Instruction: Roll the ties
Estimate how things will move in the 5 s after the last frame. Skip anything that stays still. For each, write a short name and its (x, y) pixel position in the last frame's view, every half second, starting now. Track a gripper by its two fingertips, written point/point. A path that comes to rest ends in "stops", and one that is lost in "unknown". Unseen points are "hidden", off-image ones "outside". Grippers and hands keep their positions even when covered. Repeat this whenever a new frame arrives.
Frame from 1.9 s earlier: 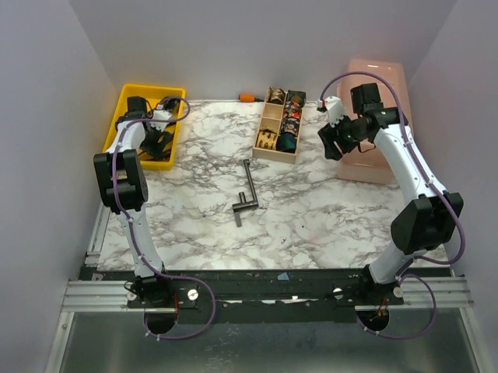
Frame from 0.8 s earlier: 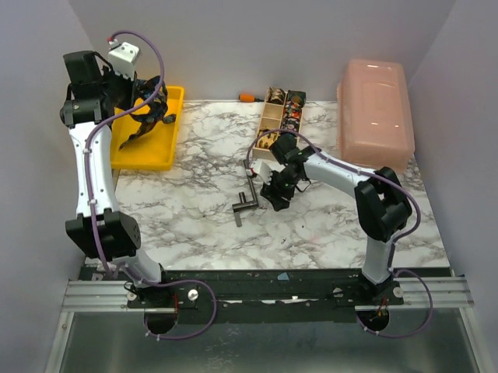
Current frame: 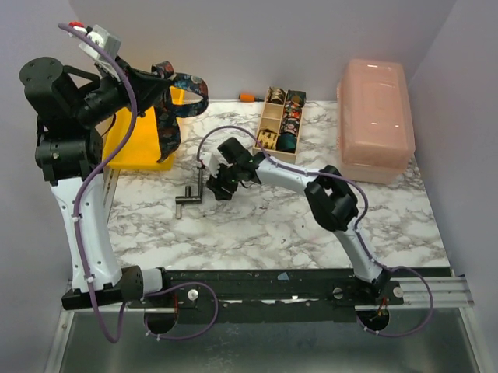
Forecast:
dark floral tie: (173, 107) (232, 151) (258, 189) (245, 230) (247, 229) (274, 207) (280, 211) (282, 213) (284, 218) (292, 214) (307, 208)
robot's left gripper: (167, 79)/(168, 79) (244, 109)/(244, 110) (239, 157)/(239, 159) (204, 210)/(204, 212) (201, 206)/(201, 209) (222, 198)/(222, 202) (209, 193)/(209, 217) (210, 216)/(211, 237) (206, 209)/(210, 231) (206, 209)/(210, 230) (222, 221)/(221, 245)
robot's right gripper: (217, 198)/(221, 186) (295, 155)/(306, 146) (312, 166)/(323, 158) (280, 207)/(285, 193) (291, 215)/(292, 209) (357, 200)/(357, 200) (348, 218)/(359, 203) (310, 215)/(320, 197) (302, 236)/(307, 217) (325, 209)/(325, 209) (343, 209)/(343, 209)

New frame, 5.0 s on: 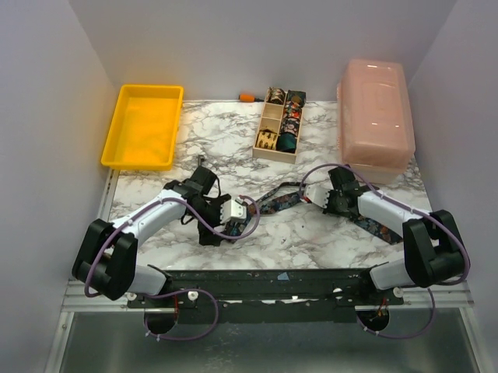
robot's left gripper: (222, 221)/(221, 245) (232, 219)/(224, 243) (236, 222)/(226, 247) (236, 231)/(234, 235) (211, 200)/(211, 201) (204, 202)/(203, 211) (201, 180)/(204, 203) (206, 153)/(219, 178) (206, 163)/(218, 187) stops
robot's right gripper: (343, 209)/(343, 209) (344, 210)/(344, 210) (344, 210)/(344, 210) (349, 213)/(349, 212) (351, 214)/(351, 214) (351, 216)/(351, 216) (352, 219)/(355, 200) (357, 227)/(362, 219) (357, 225)/(361, 219) (364, 216)/(371, 205) (372, 214)/(379, 203)

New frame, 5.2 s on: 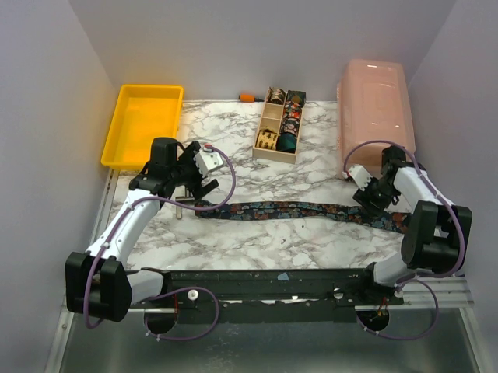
dark floral tie: (303, 212) (303, 212) (303, 212) (303, 212) (306, 213) (308, 213) (310, 214) (311, 214) stops
robot's left gripper: (204, 161)/(216, 186) (204, 163)/(215, 188) (204, 166)/(214, 190) (204, 167)/(214, 191) (204, 167)/(213, 191) (204, 172)/(212, 196) (209, 185)/(213, 208) (220, 192)/(220, 214) (209, 198)/(209, 198) (212, 199)/(211, 216) (215, 187)/(215, 204)
robot's right gripper: (371, 215)/(378, 204) (371, 217)/(371, 217) (377, 221)/(381, 213) (360, 219)/(364, 209) (365, 212)/(365, 212) (376, 220)/(376, 220) (385, 220)/(385, 220) (388, 220)/(388, 220) (392, 222)/(392, 222) (392, 222)/(398, 210) (397, 224)/(398, 222)

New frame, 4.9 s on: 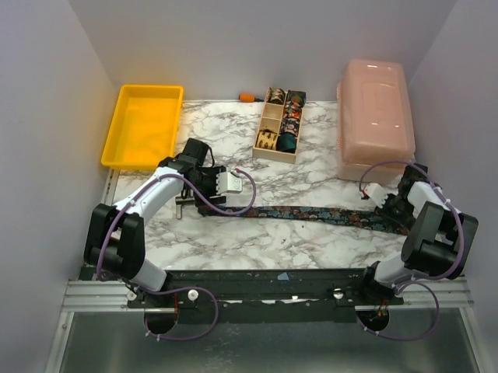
dark floral tie: (311, 214) (323, 210) (333, 207) stops
robot's left gripper: (215, 186)/(215, 204) (216, 186)/(216, 204) (224, 169)/(234, 192) (208, 156)/(225, 166) (188, 167)/(205, 170) (191, 192)/(208, 193) (188, 193)/(206, 196) (184, 192)/(203, 198) (193, 192)/(209, 197) (189, 183)/(206, 188) (201, 193)/(216, 199)
robot's right gripper: (395, 226)/(397, 222) (415, 204)/(415, 203) (405, 207)/(419, 188) (308, 182)/(319, 160) (233, 198)/(244, 199) (221, 203)/(227, 210) (220, 209)/(226, 217) (225, 199)/(230, 198) (266, 177)/(277, 173) (284, 188)/(295, 185) (294, 204)/(301, 202)

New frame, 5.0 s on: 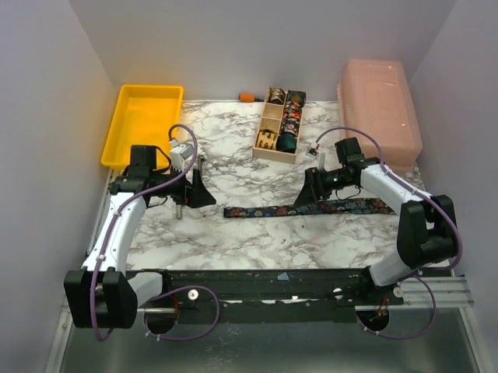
dark floral tie: (333, 207) (333, 207) (333, 207) (333, 207) (335, 207) (340, 207) stops
robot's left gripper: (202, 194)/(216, 200) (214, 213)/(222, 214) (217, 212)/(225, 211) (220, 209)/(228, 208) (227, 209)/(231, 208) (249, 204)/(249, 204) (258, 201)/(258, 201) (266, 204)/(271, 203) (269, 206)/(271, 205) (269, 206)/(271, 205) (269, 199)/(273, 196)
robot's right gripper: (294, 204)/(300, 202) (279, 206)/(281, 206) (263, 209)/(264, 210) (255, 213)/(257, 213) (256, 214)/(257, 214) (256, 213)/(257, 213) (270, 209)/(275, 209) (271, 211)/(278, 211) (270, 212)/(277, 212) (272, 209)/(275, 210) (275, 210)/(275, 210)

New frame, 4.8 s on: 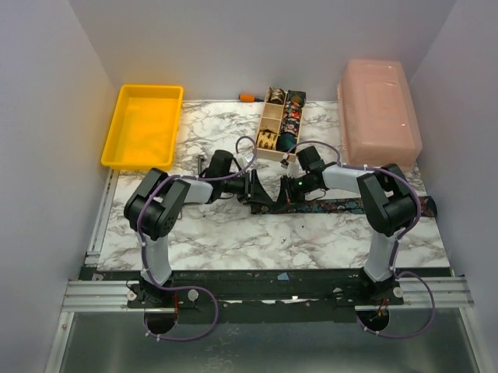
dark floral tie: (343, 206) (343, 206) (343, 206) (343, 206) (343, 206) (343, 206) (343, 206) (349, 205) (354, 203) stops
robot's left gripper: (268, 203)/(272, 200) (267, 207)/(272, 204) (256, 191)/(265, 194) (259, 185)/(264, 206) (262, 201)/(259, 221) (261, 208)/(259, 215) (261, 209)/(259, 214) (267, 209)/(265, 215) (282, 211)/(280, 217) stops
robot's right gripper: (275, 210)/(275, 210) (275, 210)/(275, 210) (275, 211)/(275, 211) (275, 213)/(275, 213) (275, 213)/(275, 213) (275, 212)/(276, 212) (304, 204)/(307, 203) (326, 209)/(328, 208) (343, 209)/(346, 208) (319, 200)/(327, 199) (301, 207)/(307, 209)

